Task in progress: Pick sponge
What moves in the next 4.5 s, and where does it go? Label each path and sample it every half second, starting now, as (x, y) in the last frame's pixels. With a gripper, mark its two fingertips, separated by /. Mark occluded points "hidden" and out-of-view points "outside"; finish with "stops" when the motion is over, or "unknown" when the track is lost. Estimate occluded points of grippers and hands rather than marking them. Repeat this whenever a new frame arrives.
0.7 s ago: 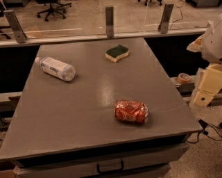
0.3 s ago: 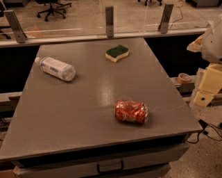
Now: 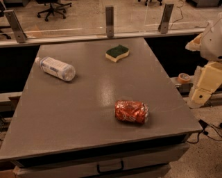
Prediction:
green and yellow sponge: (117, 53) (117, 53) (117, 53) (117, 53) (117, 53) (117, 53) (117, 53) (117, 53) (116, 51) (115, 49)
robot gripper with yellow fingers: (193, 107)/(189, 103) (162, 88)/(159, 85) (134, 66)/(132, 63) (131, 66)/(129, 63) (124, 65)/(122, 62) (115, 63)/(113, 59) (111, 61)/(109, 57) (109, 61)/(108, 56) (109, 59)/(108, 54) (109, 57)/(108, 52)

